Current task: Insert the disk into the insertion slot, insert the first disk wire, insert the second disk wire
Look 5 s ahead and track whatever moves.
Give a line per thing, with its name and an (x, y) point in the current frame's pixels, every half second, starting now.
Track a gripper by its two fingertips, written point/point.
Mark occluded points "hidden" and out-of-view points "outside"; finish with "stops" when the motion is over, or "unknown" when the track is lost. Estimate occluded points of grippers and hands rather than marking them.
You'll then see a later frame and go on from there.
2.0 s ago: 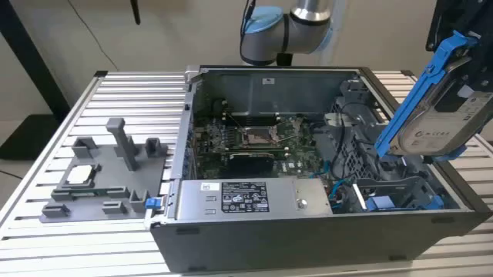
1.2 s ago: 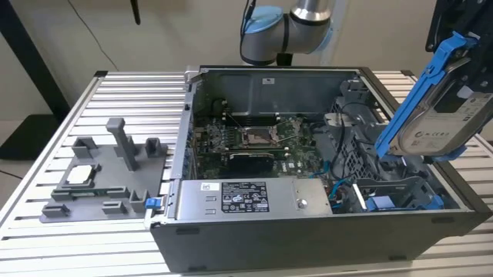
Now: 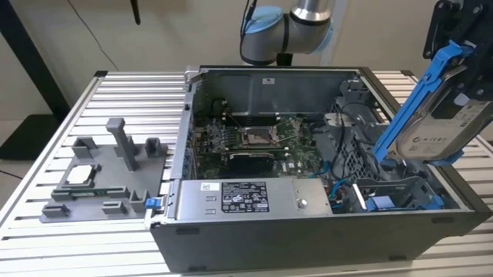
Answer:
hard disk in blue caddy: (449, 114) (449, 114) (449, 114) (448, 116) (445, 121) (441, 126) (437, 132) (433, 137) (432, 139) stops
gripper: (433, 110)/(433, 110) (433, 110)/(433, 110) (433, 110)/(433, 110) (431, 112)/(431, 112) (428, 117)/(428, 117) (425, 123)/(425, 123) (422, 128)/(422, 128) (419, 133)/(419, 133) (417, 135)/(417, 135) stops

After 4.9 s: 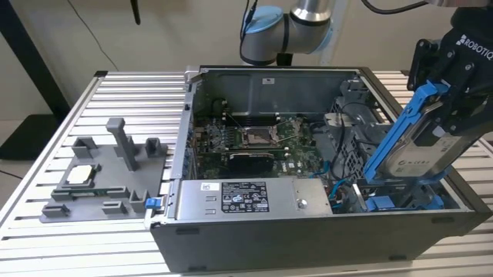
hard disk in blue caddy: (431, 142) (429, 144) (427, 147) (424, 150) (422, 153) (420, 155) (416, 160) (412, 163) (409, 167) (407, 169) (398, 181)
gripper: (416, 137)/(416, 137) (414, 139)/(414, 139) (413, 141)/(413, 141) (411, 144)/(411, 144) (411, 147)/(411, 147) (409, 150)/(409, 150) (406, 154)/(406, 154) (403, 158)/(403, 158) (400, 160)/(400, 160) (397, 164)/(397, 164) (387, 136)/(420, 184)

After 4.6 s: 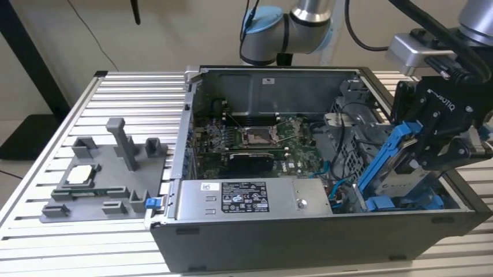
hard disk in blue caddy: (406, 170) (396, 184) (387, 197) stops
gripper: (394, 155)/(404, 170) (388, 136)/(420, 183) (388, 134)/(421, 181) (387, 132)/(419, 178) (387, 129)/(420, 175) (389, 129)/(421, 175) (389, 127)/(421, 172) (388, 126)/(418, 171) (386, 126)/(416, 170) (387, 126)/(418, 171) (390, 135)/(411, 165)

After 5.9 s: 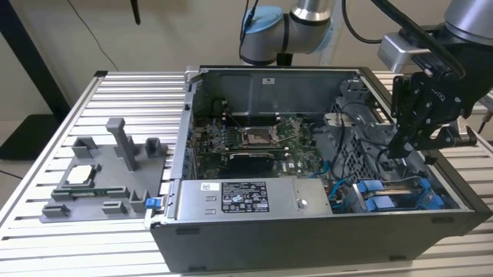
gripper: (396, 152)/(396, 152) (396, 152)/(396, 152) (396, 152)/(396, 152) (396, 153)/(396, 153) (395, 155)/(395, 155) (395, 156)/(395, 156) (395, 156)/(395, 156) (395, 156)/(395, 156) (393, 157)/(393, 157) (392, 159)/(392, 159) (391, 163)/(391, 163)

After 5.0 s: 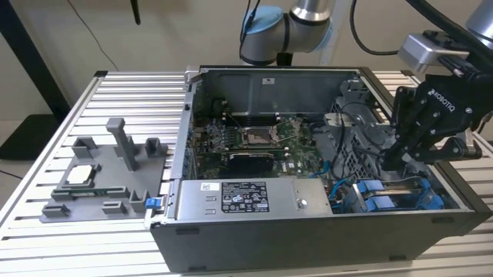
black disk cable: (369, 152) (370, 153) (371, 154) (373, 154) (374, 153) (377, 152) (380, 151) (384, 150) (387, 150) stops
gripper: (391, 163)/(391, 163) (392, 167)/(392, 167) (394, 169)/(394, 169) (397, 170)/(397, 170) (398, 170)/(398, 170) (401, 172)/(401, 172) (402, 174)/(402, 174) (407, 176)/(407, 176) (410, 177)/(410, 177) stops

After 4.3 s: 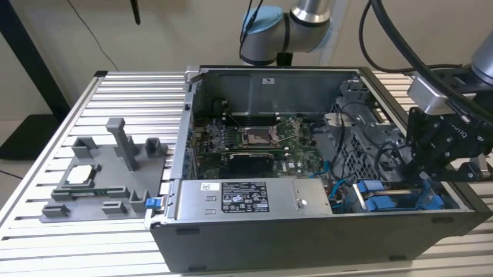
gripper: (410, 178)/(410, 178) (410, 179)/(410, 179) (410, 178)/(410, 178) (409, 177)/(409, 177) (408, 179)/(408, 179) (407, 180)/(407, 180) (400, 149)/(433, 195) (403, 145)/(437, 191) (405, 142)/(440, 188) stops

